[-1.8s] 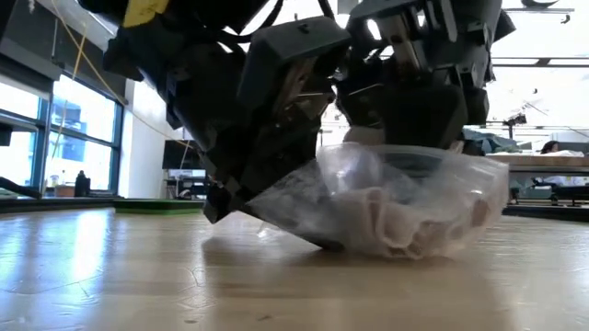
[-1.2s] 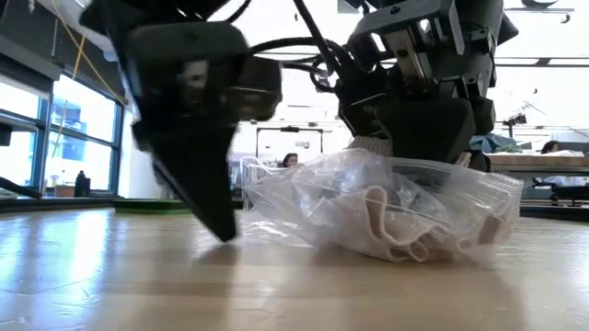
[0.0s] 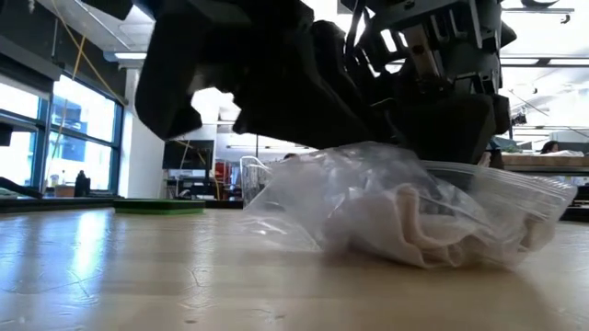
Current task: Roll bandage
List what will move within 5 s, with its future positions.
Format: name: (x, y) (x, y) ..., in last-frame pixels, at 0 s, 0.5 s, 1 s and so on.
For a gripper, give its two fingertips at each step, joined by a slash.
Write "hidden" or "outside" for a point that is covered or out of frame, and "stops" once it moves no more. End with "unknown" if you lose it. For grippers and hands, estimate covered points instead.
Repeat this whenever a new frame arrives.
clear plastic zip bag: (405, 207) (401, 209) (398, 212) (396, 210) (398, 202) (400, 194) (406, 195) (415, 196) (422, 181) (423, 179) (421, 186)
beige elastic bandage: (446, 221) (445, 221) (444, 222) (442, 222) (438, 222) (434, 222) (449, 226) (468, 224) (474, 200) (487, 212) (502, 236)
robot's left gripper: (387, 149)/(381, 165) (399, 164)/(397, 168) (388, 170)/(377, 182) (388, 178)/(380, 187) (386, 175)/(386, 175) (413, 146)/(413, 147) (412, 178)/(409, 185) (428, 197)/(428, 197) (422, 169)/(421, 170) (414, 158)/(413, 161) (415, 136)/(407, 148)
robot's right gripper: (418, 237)/(421, 241) (425, 238)/(428, 242) (409, 232)/(412, 237) (418, 232)/(420, 237) (409, 244)/(412, 249) (435, 252)/(436, 258) (442, 240)/(447, 270) (472, 214)/(474, 250) (463, 167)/(465, 210) (462, 161)/(462, 202) (465, 175)/(464, 211)

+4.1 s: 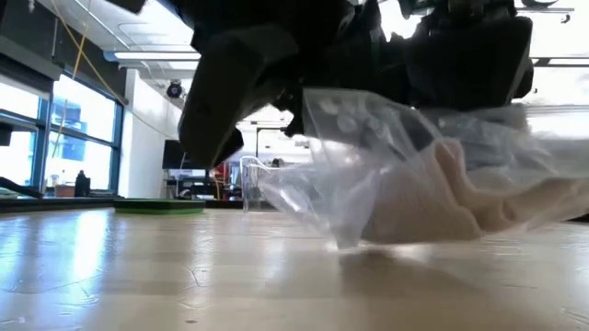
clear plastic zip bag: (423, 175) (423, 181) (418, 188) (414, 174) (419, 161) stops
beige elastic bandage: (474, 190) (492, 220) (500, 236) (472, 236) (451, 225) stops
robot's left gripper: (415, 174)/(414, 175) (421, 138)/(419, 143) (410, 127)/(401, 142) (374, 111)/(365, 118) (358, 97)/(351, 100) (361, 53)/(371, 32) (358, 67)/(368, 47) (353, 72)/(360, 55) (350, 75)/(357, 57) (348, 80)/(352, 66) (350, 85)/(355, 72)
robot's right gripper: (472, 166)/(473, 208) (465, 165)/(463, 204) (459, 165)/(458, 204) (463, 133)/(461, 178) (492, 125)/(488, 158) (487, 217)/(496, 233) (503, 227)/(509, 240) (512, 231)/(518, 243) (509, 231)/(515, 242) (526, 225)/(529, 236) (530, 214)/(531, 225)

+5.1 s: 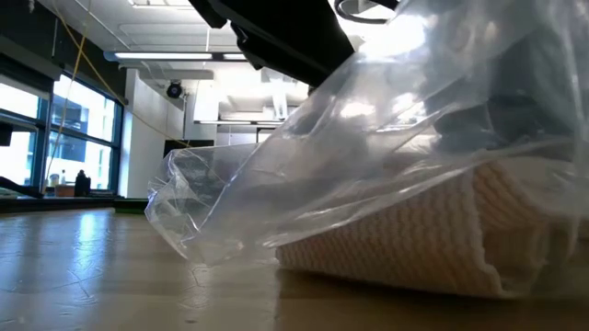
clear plastic zip bag: (419, 161) (419, 161) (419, 161) (419, 161) (375, 172) (221, 189) (221, 189) (221, 189) (218, 190) (196, 190) (173, 193)
beige elastic bandage: (451, 225) (451, 225) (451, 225) (451, 225) (417, 226) (289, 209) (289, 209) (289, 209) (285, 209) (252, 207) (214, 203)
robot's left gripper: (350, 87)/(354, 73) (349, 93)/(353, 82) (320, 119)/(318, 114) (284, 118)/(277, 112) (294, 59)/(289, 47) (181, 70)/(172, 58) (179, 129)/(170, 125) (138, 165)/(134, 168) (124, 209)/(120, 215) (150, 234)/(145, 242) (162, 241)/(162, 248)
robot's right gripper: (532, 214)/(533, 225) (545, 216)/(543, 226) outside outside (456, 199)/(515, 283) outside/(207, 62) (433, 155)/(480, 182) (393, 233)/(428, 251) (357, 228)/(390, 249) (315, 218)/(350, 244) (256, 202)/(291, 233)

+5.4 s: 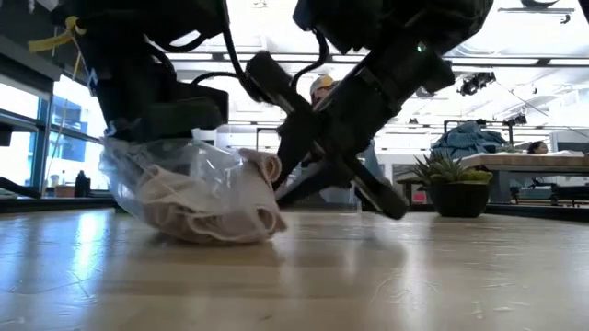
clear plastic zip bag: (184, 190) (187, 189) (191, 201) (257, 191) (285, 190) (290, 195) (299, 196) (304, 198) (304, 188) (277, 177) (223, 199)
beige elastic bandage: (215, 201) (214, 202) (253, 200) (302, 175) (326, 173) (332, 181) (339, 185) (345, 188) (342, 171) (314, 150) (275, 187)
robot's left gripper: (174, 240)/(184, 243) (198, 227)/(209, 229) (171, 167)/(173, 169) (275, 64)/(277, 51) (281, 73)/(283, 58) (300, 49)/(299, 36) (302, 44)/(301, 31) (317, 43)/(314, 37) (308, 58)/(304, 53) (313, 32)/(308, 28) (318, 127)/(313, 129)
robot's right gripper: (255, 209)/(260, 213) (257, 233)/(257, 234) (309, 203)/(309, 203) (336, 140)/(336, 140) (346, 148)/(346, 148) (352, 156)/(352, 156) (360, 162)/(360, 162) (365, 165)/(365, 165) (353, 143)/(353, 143) (336, 103)/(336, 103) (313, 149)/(313, 149)

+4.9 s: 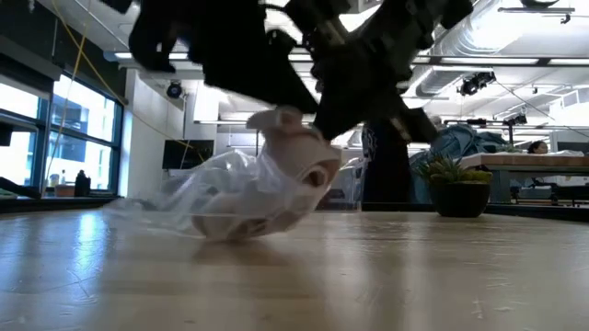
clear plastic zip bag: (221, 196) (230, 213) (237, 214) (243, 214) (246, 214) (250, 207) (248, 195) (281, 211) (345, 181) (371, 141) (327, 129)
beige elastic bandage: (274, 181) (276, 210) (289, 210) (290, 211) (290, 213) (291, 205) (290, 189) (327, 192) (354, 162) (337, 118) (268, 98)
robot's left gripper: (317, 103)/(313, 103) (279, 196)/(273, 200) (282, 223)/(277, 229) (290, 217)/(285, 223) (286, 219)/(281, 225) (286, 200)/(282, 204) (318, 142)/(318, 142) (343, 183)/(343, 183) (321, 173)/(321, 173) (342, 107)/(342, 107) (279, 60)/(279, 60)
robot's right gripper: (314, 141)/(314, 141) (325, 156)/(325, 156) (340, 164)/(355, 178) (321, 199)/(348, 216) (324, 221)/(327, 222) (328, 201)/(328, 202) (324, 164)/(324, 164) (346, 174)/(346, 174) (361, 99)/(361, 99) (338, 82)/(338, 82) (249, 39)/(249, 39)

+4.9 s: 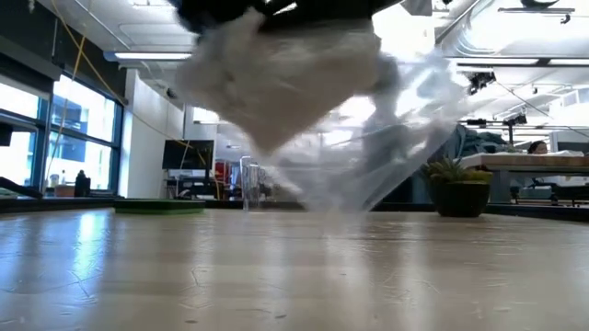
clear plastic zip bag: (339, 115) (289, 168) (289, 196) (326, 212) (337, 215) (337, 215) (337, 215) (342, 217) (348, 220) (344, 227) (322, 239)
beige elastic bandage: (276, 78) (227, 154) (207, 191) (238, 211) (247, 213) (247, 215) (248, 218) (255, 218) (262, 217) (246, 224) (221, 234)
robot's left gripper: (307, 62)/(307, 62) (217, 88)/(217, 88) (192, 139)/(192, 138) (195, 135)/(190, 110) (152, 137)/(141, 112) (148, 133)/(131, 108) (156, 209)/(155, 209) (170, 154)/(170, 154) (200, 238)/(200, 238) (184, 236)/(184, 236) (136, 221)/(136, 221)
robot's right gripper: (260, 32)/(260, 32) (203, 90)/(203, 90) (206, 117)/(206, 117) (222, 146)/(244, 182) (225, 113)/(253, 163) (331, 77)/(353, 110) (421, 88)/(460, 131) (465, 129)/(508, 170) (469, 141)/(512, 184) (412, 152)/(451, 201) (324, 156)/(378, 231)

